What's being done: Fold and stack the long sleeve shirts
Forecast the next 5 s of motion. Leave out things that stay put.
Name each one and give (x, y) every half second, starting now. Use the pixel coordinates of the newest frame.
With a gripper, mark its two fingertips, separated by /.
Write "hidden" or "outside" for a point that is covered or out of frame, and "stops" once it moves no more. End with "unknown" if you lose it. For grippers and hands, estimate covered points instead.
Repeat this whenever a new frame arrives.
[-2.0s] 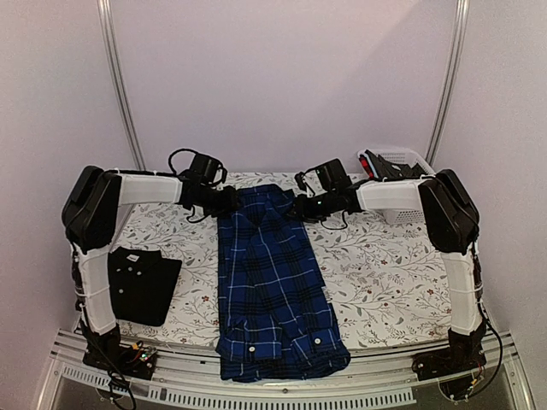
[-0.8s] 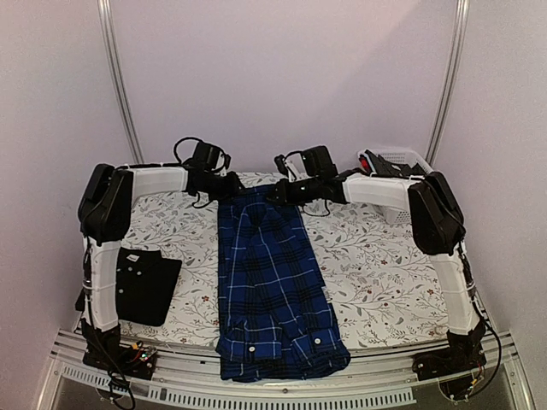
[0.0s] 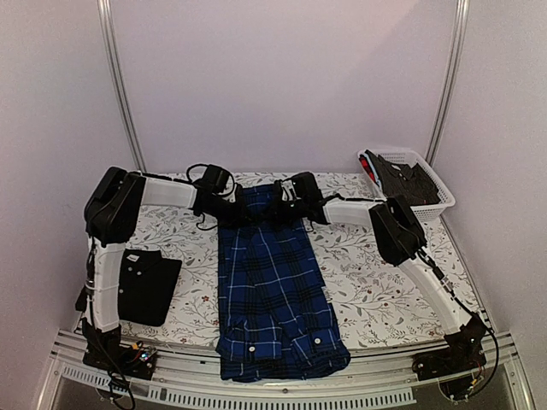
blue plaid shirt: (273, 290) (273, 289) (273, 289) (273, 288) (273, 287) (273, 287) (273, 284) (273, 282) (273, 282) (273, 279) (271, 273)
robot's left gripper: (250, 223)/(254, 222) (249, 211)/(253, 209) (233, 193)/(244, 187) (235, 215)/(246, 210) (271, 208)/(280, 205) (278, 211)/(286, 208) (265, 195)/(273, 190) (238, 181)/(248, 175) (216, 246)/(228, 241) (221, 249)/(226, 247) (230, 231)/(232, 230)
robot's right gripper: (261, 214)/(261, 214) (270, 201)/(275, 204) (287, 202)/(300, 204) (270, 179)/(280, 181) (276, 193)/(284, 195) (308, 201)/(316, 203) (305, 235)/(314, 236) (314, 248)/(326, 247) (312, 254)/(324, 253) (310, 258)/(317, 258) (308, 245)/(309, 245)

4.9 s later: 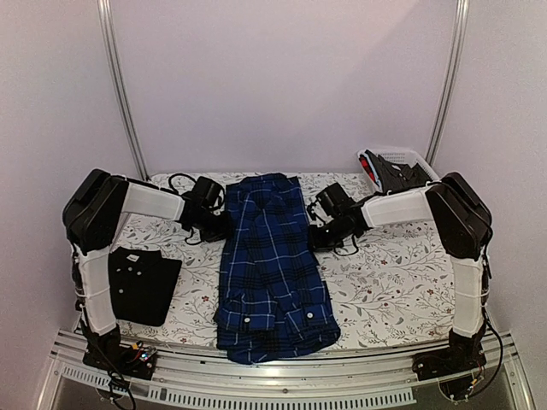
blue plaid shirt: (272, 274) (269, 263) stops
robot's left gripper: (229, 235)/(232, 234) (222, 224)/(235, 219) (207, 268)/(219, 264) (206, 298)/(216, 294) (211, 308)/(219, 305) (214, 309)/(226, 305) (204, 310)/(218, 303) (207, 311)/(223, 304) (215, 307)/(231, 301) (226, 307)/(238, 304) (231, 312)/(231, 312)
robot's right gripper: (309, 248)/(309, 248) (307, 239)/(320, 240) (320, 269)/(334, 269) (326, 296)/(340, 297) (325, 297)/(338, 298) (323, 299)/(335, 301) (323, 302)/(334, 303) (320, 304)/(332, 305) (316, 305)/(328, 305) (314, 306)/(324, 307) (320, 309)/(321, 309)

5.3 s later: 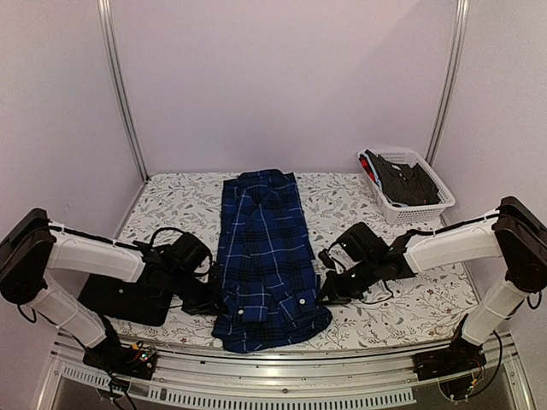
blue plaid shirt: (267, 266) (264, 252) (263, 243) (263, 238) (263, 231) (262, 231) (262, 231) (262, 231) (263, 226) (263, 219) (263, 217)
robot's left gripper: (227, 312)/(227, 312) (227, 275)/(227, 275) (227, 276)/(227, 276) (229, 261)/(229, 261) (232, 247)/(232, 247) (223, 256)/(231, 246) (208, 265)/(222, 254) (217, 278)/(231, 271) (232, 273)/(233, 272) (231, 234)/(236, 228) (226, 223)/(236, 209)
robot's right gripper: (317, 302)/(317, 302) (304, 255)/(304, 255) (303, 251)/(303, 251) (305, 248)/(305, 248) (303, 248)/(304, 248) (302, 248)/(312, 251) (305, 251)/(321, 251) (297, 268)/(314, 266) (298, 259)/(300, 259) (284, 210)/(293, 211) (292, 211)/(311, 211)

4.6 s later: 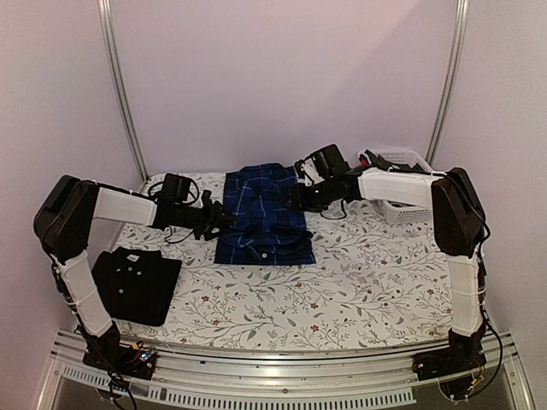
robot's left gripper: (228, 230)/(237, 219) (225, 224)/(235, 211) (227, 234)/(233, 225) (231, 234)/(231, 234) (231, 219)/(231, 219) (232, 221)/(232, 221) (232, 221)/(232, 221) (232, 221)/(232, 221) (224, 223)/(232, 210) (209, 206)/(221, 191) (223, 246)/(225, 245)
robot's right gripper: (282, 206)/(296, 207) (300, 221)/(319, 219) (301, 239)/(317, 237) (300, 223)/(301, 223) (298, 208)/(308, 209) (302, 231)/(318, 229) (294, 246)/(310, 244) (297, 223)/(298, 223) (289, 212)/(304, 213) (295, 198)/(314, 197) (298, 234)/(304, 233)

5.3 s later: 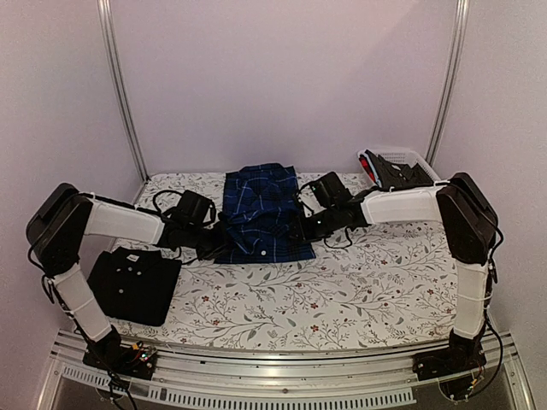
robot's left gripper: (233, 249)/(235, 247) (250, 227)/(253, 225) (246, 217)/(250, 214) (246, 214)/(251, 211) (246, 206)/(251, 202) (246, 207)/(251, 204) (247, 205)/(252, 202) (258, 217)/(262, 214) (262, 221)/(266, 218) (246, 210)/(250, 206) (234, 213)/(238, 209)
robot's right gripper: (288, 237)/(294, 237) (286, 238)/(296, 237) (272, 210)/(286, 210) (278, 210)/(296, 208) (293, 207)/(300, 207) (275, 223)/(278, 223) (268, 218)/(274, 219) (268, 218)/(275, 220) (278, 196)/(287, 199) (280, 206)/(290, 207) (274, 207)/(286, 207)

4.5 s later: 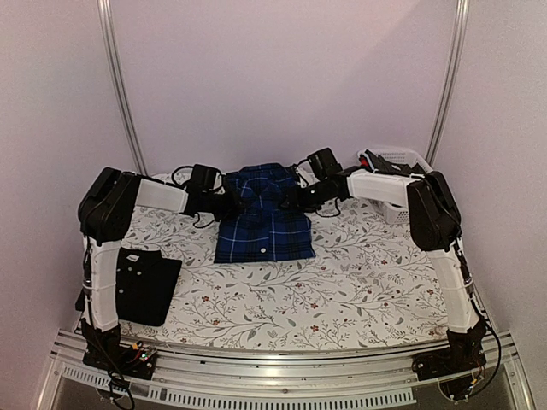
robot's left gripper: (244, 209)/(248, 205) (233, 213)/(238, 209) (221, 209)/(229, 203) (223, 221)/(231, 214) (223, 222)/(231, 216) (224, 220)/(231, 215) (227, 219)/(227, 219) (223, 216)/(223, 216) (222, 217)/(226, 214) (209, 227)/(220, 219) (208, 255)/(216, 250)
robot's right gripper: (279, 207)/(290, 208) (273, 206)/(285, 207) (261, 213)/(272, 213) (264, 209)/(265, 209) (269, 207)/(269, 207) (274, 214)/(274, 214) (273, 214)/(275, 214) (279, 205)/(292, 204) (305, 222)/(318, 224) (309, 231)/(322, 233) (302, 231)/(309, 231)

